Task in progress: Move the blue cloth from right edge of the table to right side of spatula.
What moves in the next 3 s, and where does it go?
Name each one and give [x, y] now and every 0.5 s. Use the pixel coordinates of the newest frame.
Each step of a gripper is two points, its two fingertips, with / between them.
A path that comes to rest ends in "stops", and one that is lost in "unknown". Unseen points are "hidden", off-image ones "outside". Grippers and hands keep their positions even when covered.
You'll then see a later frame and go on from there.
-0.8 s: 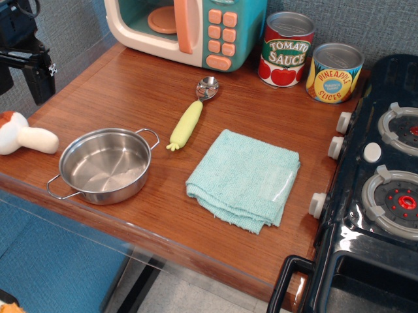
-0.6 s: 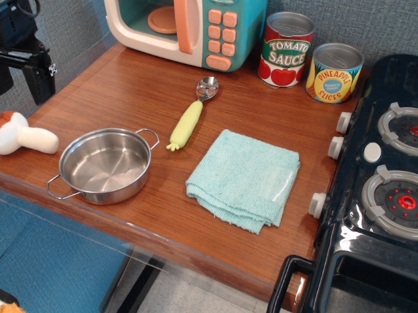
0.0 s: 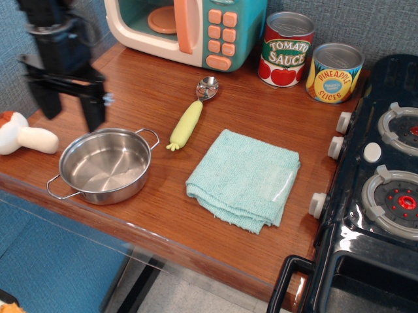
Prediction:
light blue folded cloth: [244, 179] [245, 177] [250, 164] [255, 151] [275, 123] [272, 118] [272, 117]
black robot gripper: [52, 117]/[95, 128] [136, 135]/[178, 157] [172, 149]/[212, 172] [208, 163]/[246, 186] [238, 139]/[276, 159] [235, 123]/[273, 142] [246, 76]/[286, 94]

